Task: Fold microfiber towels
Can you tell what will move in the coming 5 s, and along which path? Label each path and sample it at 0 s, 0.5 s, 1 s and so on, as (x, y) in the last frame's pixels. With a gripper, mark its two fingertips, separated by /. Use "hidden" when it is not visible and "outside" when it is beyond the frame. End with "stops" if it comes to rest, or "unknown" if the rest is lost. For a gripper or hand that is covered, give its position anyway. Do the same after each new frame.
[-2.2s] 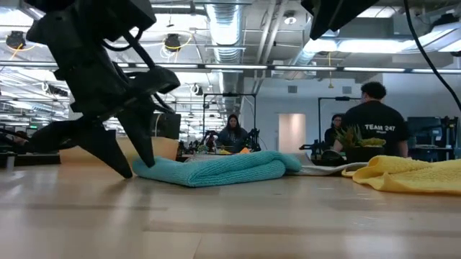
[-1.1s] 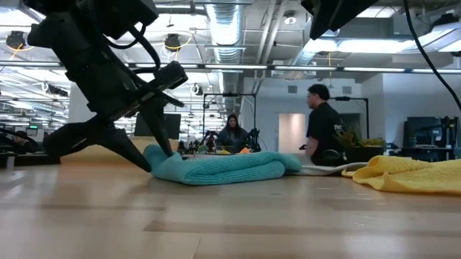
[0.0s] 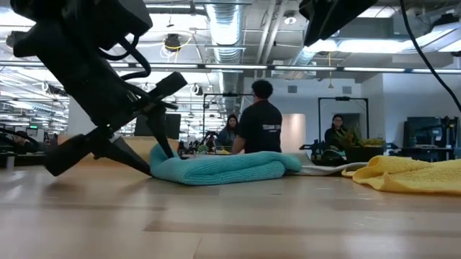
teal towel: (223, 168) (224, 168) (220, 164) (200, 148) (164, 122) (151, 117) (150, 112) (148, 108) (149, 104) (153, 101) (161, 98)
robot's left gripper: (154, 181)/(171, 169) (163, 176)/(175, 168) (166, 169)/(166, 169) (168, 112)/(168, 112) (155, 74)/(155, 74) (148, 67)/(148, 67) (145, 41)/(145, 41) (166, 62)/(166, 62) (128, 75)/(128, 75) (157, 58)/(157, 58) (157, 73)/(157, 73)
robot's right gripper: (323, 39)/(307, 46) (323, 39)/(307, 46) (323, 39)/(307, 46) (324, 39)/(308, 46) (323, 39)/(307, 46) (316, 38)/(306, 47) (293, 34)/(292, 42) (285, 39)/(287, 46) (286, 43)/(286, 48) (285, 44)/(286, 49) (285, 49)/(286, 53)

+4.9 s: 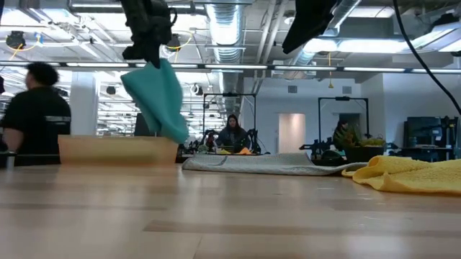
teal towel: (157, 99) (177, 95) (156, 112) (142, 122) (128, 131) (126, 130) (126, 133) (130, 143) stops
robot's left gripper: (158, 69)/(158, 69) (177, 63)/(177, 63) (155, 85)/(155, 85) (127, 99)/(127, 99) (112, 114)/(112, 114) (115, 115)/(115, 115) (113, 115)/(115, 116) (121, 110)/(127, 110) (195, 91)/(196, 86) (217, 143)/(218, 139) (227, 156)/(228, 155)
robot's right gripper: (285, 49)/(286, 53) (285, 50)/(286, 54) (285, 50)/(286, 54) (285, 50)/(286, 54) (285, 50)/(286, 54) (285, 50)/(286, 54) (285, 50)/(286, 54) (289, 51)/(290, 56) (298, 41)/(298, 48) (309, 32)/(308, 40) (313, 36)/(312, 43)

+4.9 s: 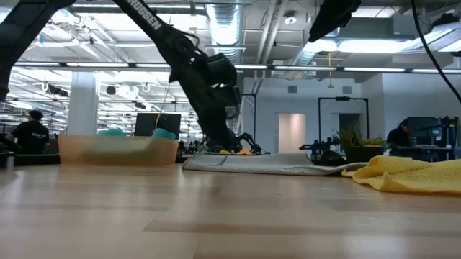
light gray towel: (268, 164) (268, 164) (266, 163) (258, 157) (250, 151) (251, 142) (252, 137) (251, 137) (246, 134) (239, 132) (235, 131)
robot's left gripper: (229, 151)/(230, 149) (224, 162)/(225, 161) (227, 160)/(227, 160) (216, 147)/(216, 147) (216, 101)/(216, 101) (213, 67)/(213, 67) (212, 61)/(212, 61) (212, 60)/(212, 60) (194, 62)/(194, 62) (167, 50)/(167, 50) (162, 52)/(162, 52)
robot's right gripper: (312, 35)/(311, 42) (315, 37)/(313, 44) (315, 37)/(314, 44) (332, 48)/(329, 53) (344, 52)/(334, 54) (316, 58)/(302, 61) (255, 87)/(253, 83) (251, 111)/(251, 106) (278, 137)/(276, 127) (310, 155)/(303, 143) (335, 160)/(324, 147)

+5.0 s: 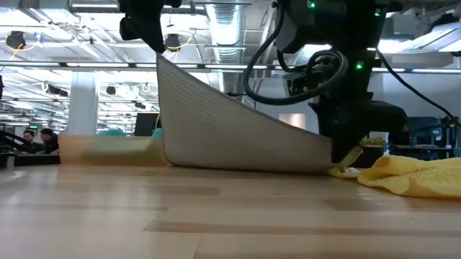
light gray towel: (235, 131) (233, 131) (243, 121) (244, 122) (240, 131) (240, 141) (239, 152) (239, 158) (238, 161) stops
robot's left gripper: (162, 52)/(162, 52) (156, 54)/(156, 54) (140, 44)/(140, 44) (138, 49)/(138, 49) (144, 88)/(144, 88) (150, 111)/(150, 111) (150, 133)/(150, 133) (149, 135)/(151, 135) (161, 120)/(167, 120) (158, 118)/(157, 118) (164, 142)/(161, 144)
robot's right gripper: (335, 160)/(324, 147) (338, 154)/(336, 153) (345, 104)/(345, 104) (336, 97)/(336, 97) (314, 110)/(314, 110) (304, 132)/(304, 132) (303, 140)/(303, 139) (297, 140)/(296, 137) (299, 123)/(298, 118) (302, 86)/(303, 85) (301, 85)/(301, 84)

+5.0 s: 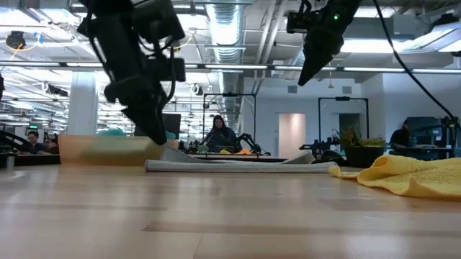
light gray towel: (238, 163) (238, 163) (228, 164) (218, 164) (209, 165) (218, 162) (227, 159) (238, 155) (248, 151) (251, 151) (255, 161)
robot's left gripper: (164, 142)/(161, 144) (161, 154)/(159, 157) (160, 159)/(156, 163) (159, 170)/(156, 173) (115, 171)/(115, 171) (148, 121)/(148, 121) (207, 125)/(207, 125) (251, 122)/(251, 122) (272, 108)/(272, 108) (274, 106)/(275, 106) (274, 106)/(276, 106)
robot's right gripper: (301, 85)/(301, 84) (300, 85)/(300, 84) (299, 85)/(300, 84) (299, 85)/(300, 84) (304, 87)/(304, 86) (317, 92)/(316, 90) (321, 93)/(319, 91) (333, 80)/(331, 79) (340, 66)/(339, 68) stops

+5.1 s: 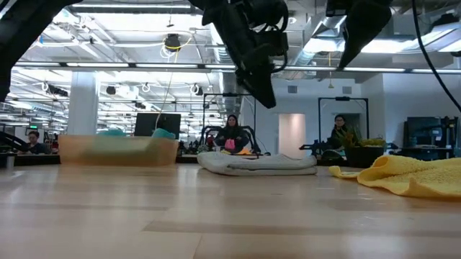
light gray towel: (256, 164) (256, 164) (257, 164) (259, 165) (261, 165) (263, 165) (271, 165) (277, 157) (254, 137) (205, 110) (170, 94)
robot's left gripper: (270, 107)/(273, 106) (211, 113)/(214, 108) (184, 124)/(195, 117) (190, 148)/(202, 142) (210, 168)/(222, 160) (212, 170)/(224, 163) (224, 163)/(225, 163) (253, 131)/(253, 131) (245, 98)/(245, 98) (205, 64)/(205, 64) (162, 65)/(162, 65)
robot's right gripper: (343, 66)/(342, 68) (345, 87)/(346, 95) (329, 78)/(331, 89) (321, 79)/(323, 91) (324, 81)/(325, 93) (324, 81)/(326, 93) (324, 81)/(326, 93) (327, 83)/(329, 94) (341, 87)/(342, 99) stops

